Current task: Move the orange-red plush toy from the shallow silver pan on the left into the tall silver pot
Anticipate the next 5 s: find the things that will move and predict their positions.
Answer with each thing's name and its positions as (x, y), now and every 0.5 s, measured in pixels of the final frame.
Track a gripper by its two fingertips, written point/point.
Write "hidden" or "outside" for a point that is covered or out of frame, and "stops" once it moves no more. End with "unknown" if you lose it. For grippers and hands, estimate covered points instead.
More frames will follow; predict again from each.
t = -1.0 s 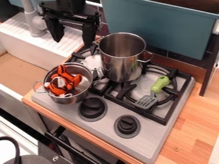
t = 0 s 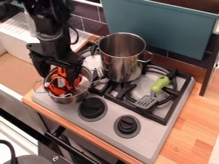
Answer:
orange-red plush toy: (63, 82) (63, 82) (64, 83) (64, 79) (66, 68) (77, 49) (110, 35) (119, 37) (122, 47) (126, 55) (124, 59)
black robot gripper: (44, 77)/(71, 84) (46, 84)/(70, 90) (51, 84)/(65, 89) (54, 81)/(62, 84) (55, 70)/(63, 72) (65, 49)/(73, 50) (100, 35)/(109, 35) (111, 38)/(120, 39) (115, 48)/(124, 49) (117, 56)/(131, 57) (107, 55)/(134, 55)

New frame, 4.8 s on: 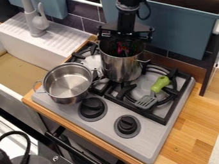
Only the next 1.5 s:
black robot gripper: (112, 56)/(136, 58) (101, 53)/(130, 52) (96, 38)/(129, 38) (83, 35)/(116, 34)

